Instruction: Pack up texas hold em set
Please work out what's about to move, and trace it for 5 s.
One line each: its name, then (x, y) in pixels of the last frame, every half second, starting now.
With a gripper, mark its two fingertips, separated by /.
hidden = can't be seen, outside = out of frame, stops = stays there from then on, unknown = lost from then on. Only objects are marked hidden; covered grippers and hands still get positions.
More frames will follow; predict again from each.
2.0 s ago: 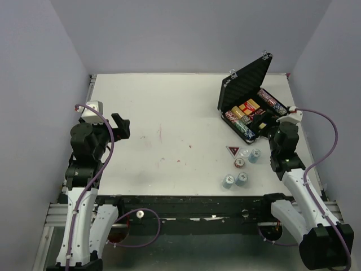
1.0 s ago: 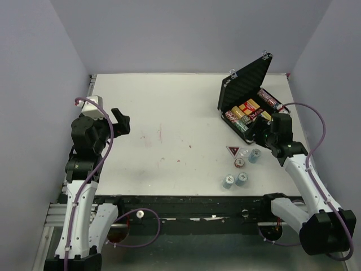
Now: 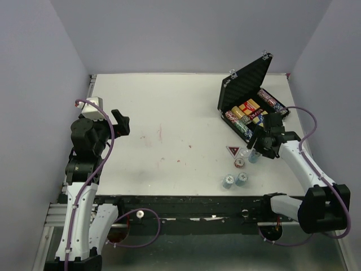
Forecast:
light blue poker chip stack: (254, 156) (254, 156) (254, 156) (259, 128) (263, 98) (262, 98) (259, 97) (259, 98) (259, 99) (262, 103) (262, 103)
robot's right gripper: (250, 148)/(263, 154) (251, 150)/(261, 155) (252, 152)/(260, 156) (260, 121)/(268, 125) (267, 95)/(272, 100) (264, 95)/(269, 100) (261, 93)/(265, 98) (259, 95)/(264, 99) (259, 96)/(264, 101) (270, 85)/(281, 93) (265, 96)/(275, 103)

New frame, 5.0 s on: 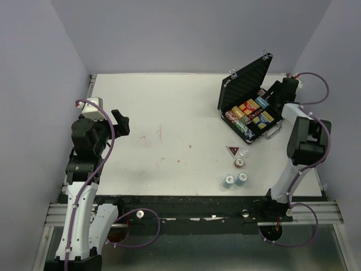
robot's right gripper: (265, 95)/(275, 103) (266, 99)/(272, 105) (263, 102)/(268, 107) (261, 101)/(265, 106) (258, 99)/(262, 104) (257, 99)/(265, 108) (257, 96)/(268, 103) (233, 132)/(245, 136) (240, 165)/(252, 168) (240, 173)/(252, 176) (238, 177)/(248, 179)

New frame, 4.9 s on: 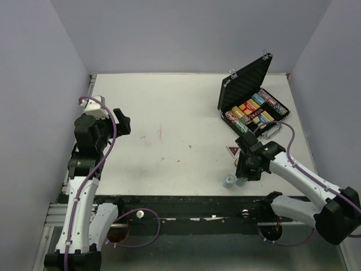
light blue poker chip stack: (241, 179) (240, 179) hidden hidden (257, 128) (257, 128) stops
robot's right gripper: (238, 176)/(248, 179) (238, 178)/(246, 180) (242, 142)/(250, 144) (262, 120)/(268, 125) (260, 125)/(267, 129) (258, 126)/(264, 130) (255, 126)/(261, 130) (258, 121)/(270, 130) (256, 124)/(263, 130) (257, 126)/(263, 131) (259, 124)/(265, 128)

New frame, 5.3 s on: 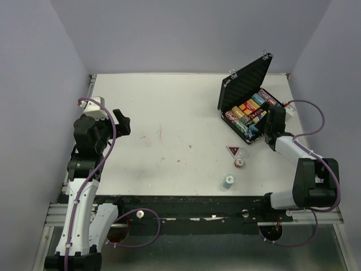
robot's right gripper: (260, 123)/(266, 128) (263, 125)/(274, 133) (258, 124)/(269, 132) (254, 122)/(264, 130) (251, 122)/(261, 130) (258, 118)/(269, 127) (251, 121)/(262, 130) (250, 121)/(261, 129) (253, 118)/(265, 127) (248, 120)/(259, 128) (251, 120)/(263, 129)

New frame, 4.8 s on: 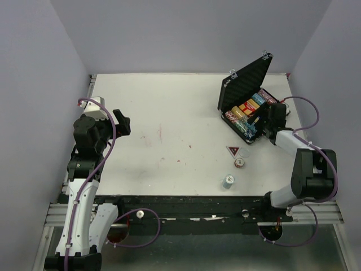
light blue poker chip stack: (228, 181) (228, 181) (228, 181) (228, 181) (228, 181) (229, 180) (226, 168) hidden (272, 111) (271, 106) (270, 106)
robot's right gripper: (248, 120)/(260, 128) (254, 120)/(266, 127) (238, 137)/(252, 141) (225, 165)/(240, 167) (223, 178)/(237, 178) (226, 180)/(234, 180) (220, 168)/(229, 169) (247, 113)/(254, 117) (271, 108)/(276, 113) (272, 102)/(277, 107) (270, 103)/(274, 107)

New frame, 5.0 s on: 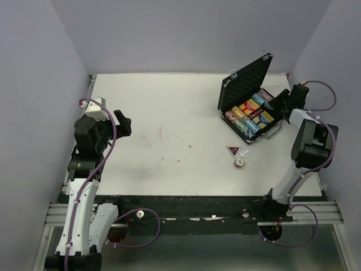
robot's left gripper: (110, 121)/(130, 119) (110, 121)/(130, 119) (110, 121)/(130, 119) (110, 121)/(130, 119) (110, 121)/(130, 119) (110, 121)/(130, 119) (109, 121)/(129, 119) (143, 127)/(162, 131) (204, 137)/(221, 147) (233, 155)/(245, 168) (236, 157)/(247, 168)
robot's right gripper: (270, 103)/(274, 107) (268, 103)/(275, 109) (276, 96)/(287, 105) (269, 106)/(279, 114) (264, 105)/(273, 113) (263, 104)/(272, 112) (267, 98)/(278, 108) (272, 100)/(283, 110) (277, 100)/(289, 110) (277, 104)/(290, 114) (276, 104)/(288, 115)

